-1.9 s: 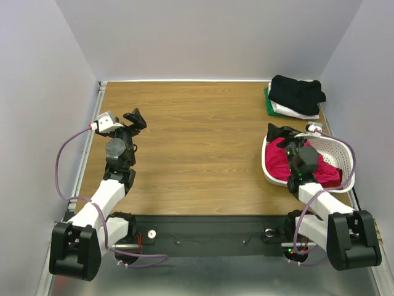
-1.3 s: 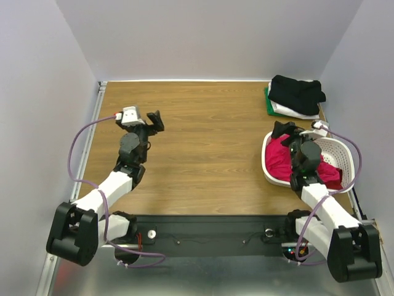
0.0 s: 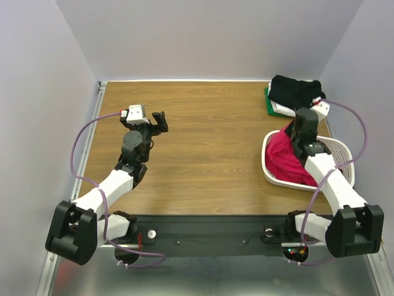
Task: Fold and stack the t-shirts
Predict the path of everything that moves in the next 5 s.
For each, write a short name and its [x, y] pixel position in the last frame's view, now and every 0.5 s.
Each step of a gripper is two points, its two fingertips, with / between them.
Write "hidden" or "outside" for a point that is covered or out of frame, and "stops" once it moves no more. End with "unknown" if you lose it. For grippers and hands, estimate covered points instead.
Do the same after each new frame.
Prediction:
pink t-shirt: [289, 158] [285, 117] [243, 92] [193, 83] [198, 123] stops
robot's left gripper: [141, 113]/[163, 112] [141, 116]/[162, 114] [135, 113]/[157, 110] [132, 114]/[153, 110] [137, 111]/[158, 107] [152, 101]/[169, 99] [161, 105]/[174, 103] [173, 104]/[186, 103] [182, 104]/[185, 103] [181, 104]/[181, 104] [170, 108]/[170, 108]
robot's right gripper: [294, 126]/[294, 126] [274, 51]/[274, 51] [219, 21]/[220, 20] [204, 22]/[205, 22] [227, 114]/[247, 113] [233, 126]/[253, 125] [232, 125]/[250, 125] [231, 128]/[249, 127] [231, 127]/[249, 127] [224, 124]/[241, 123] [213, 110]/[228, 108]

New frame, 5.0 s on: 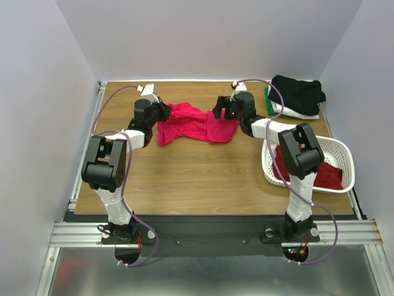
pink t-shirt: [196, 124] [193, 125] [193, 125] [190, 125] [181, 130] [183, 143] [186, 150] stops
robot's left gripper: [171, 107]/[171, 107] [171, 107]/[171, 107] [171, 107]/[171, 107] [157, 100]/[157, 100] [126, 88]/[126, 88] [126, 94]/[126, 94] [136, 111]/[136, 111] [139, 111]/[139, 111] stops
robot's right gripper: [213, 110]/[228, 108] [202, 113]/[215, 110] [210, 112]/[213, 112] [228, 105]/[228, 105] [257, 102]/[257, 102] [247, 114]/[269, 115] [207, 123]/[222, 120] [193, 130]/[205, 125] [193, 134]/[203, 130] [192, 135]/[201, 131] [194, 135]/[196, 134]

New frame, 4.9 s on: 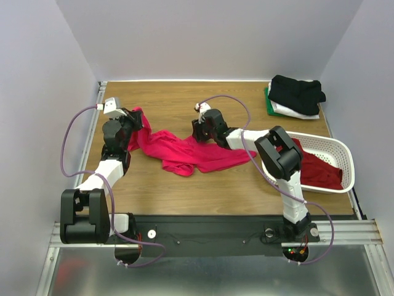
pink t-shirt: [186, 150] [189, 143] [191, 137] [191, 130] [188, 139] [187, 146] [193, 128] [197, 82] [201, 125] [191, 143] [174, 137]
robot's left gripper: [140, 111]/[140, 111] [138, 110]/[138, 110] [136, 103]/[136, 103] [122, 83]/[122, 83] [108, 73]/[108, 73] [107, 67]/[107, 67] [145, 59]/[145, 59] [127, 34]/[127, 34] [109, 67]/[109, 67] [127, 40]/[127, 40] [154, 87]/[170, 87]
robot's right gripper: [192, 136]/[198, 133] [200, 133]/[200, 133] [223, 102]/[223, 102] [253, 88]/[253, 88] [276, 84]/[276, 84] [290, 78]/[290, 78] [259, 74]/[259, 74] [278, 56]/[278, 56] [314, 83]/[314, 83] [293, 74]/[293, 74] [247, 95]/[266, 97]

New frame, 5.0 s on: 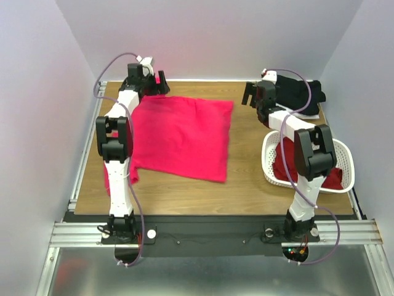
pink t-shirt: [174, 137] [165, 127] [159, 120] [163, 121] [170, 122] [179, 127] [181, 128] [183, 127] [190, 124] [195, 124] [196, 124]
robot's left gripper: [154, 88]/[170, 87] [149, 71]/[167, 73] [149, 112]/[166, 109] [141, 107]/[159, 103] [136, 109]/[154, 104] [138, 111]/[155, 106] [142, 106]/[158, 101] [147, 108]/[163, 103] [154, 103]/[170, 98] [164, 98]/[179, 95] [140, 108]/[160, 99]
robot's right gripper: [247, 95]/[266, 97] [235, 92]/[253, 92] [192, 132]/[207, 126] [190, 135]/[205, 129] [208, 133]/[225, 130] [220, 139]/[238, 138] [208, 123]/[225, 120] [213, 117]/[229, 116] [222, 116]/[238, 117] [228, 116]/[245, 117] [230, 106]/[248, 106]

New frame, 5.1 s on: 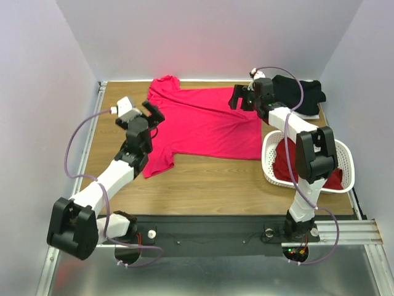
white laundry basket: [308, 162] [308, 162] [308, 162] [308, 162] [308, 162] [308, 162] [312, 164] [318, 167] [321, 169] stops
dark red t-shirt: [305, 168] [305, 168] [305, 168] [305, 168] [305, 168] [305, 168] [308, 169] [314, 172] [317, 173] stops
robot's left gripper: [137, 116]/[156, 106] [137, 155]/[152, 141] [141, 174]/[154, 159] [142, 177]/[152, 167] [146, 174]/[149, 171] [150, 158]/[150, 158] [162, 137]/[162, 137] [157, 129]/[157, 129] [155, 120]/[155, 120] [156, 122]/[156, 122] [150, 122]/[150, 122]
robot's right gripper: [229, 103]/[246, 103] [235, 106]/[252, 107] [242, 103]/[259, 104] [243, 102]/[260, 104] [243, 103]/[260, 105] [242, 106]/[259, 108] [230, 124]/[246, 124] [236, 140]/[255, 142] [243, 147]/[263, 149] [248, 155]/[262, 157] [252, 159]/[252, 159]

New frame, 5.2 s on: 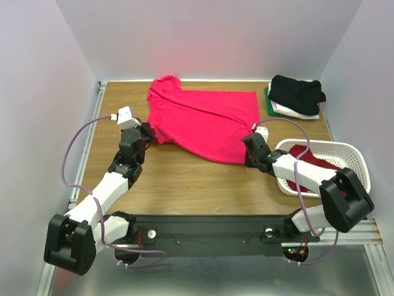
robot's left gripper: [148, 123]/[148, 123] [147, 126]/[147, 126] [158, 113]/[158, 113] [161, 103]/[161, 103] [159, 88]/[159, 88] [160, 82]/[160, 82] [149, 76]/[168, 74] [141, 116]/[155, 112] [141, 118]/[155, 114] [142, 118]/[154, 114] [151, 118]/[152, 118]
robot's right gripper: [250, 160]/[250, 160] [251, 163]/[251, 163] [250, 142]/[250, 142] [256, 139]/[256, 139] [256, 133]/[256, 133] [256, 130]/[256, 130] [247, 126]/[266, 127] [248, 135]/[268, 137] [248, 135]/[267, 137] stops

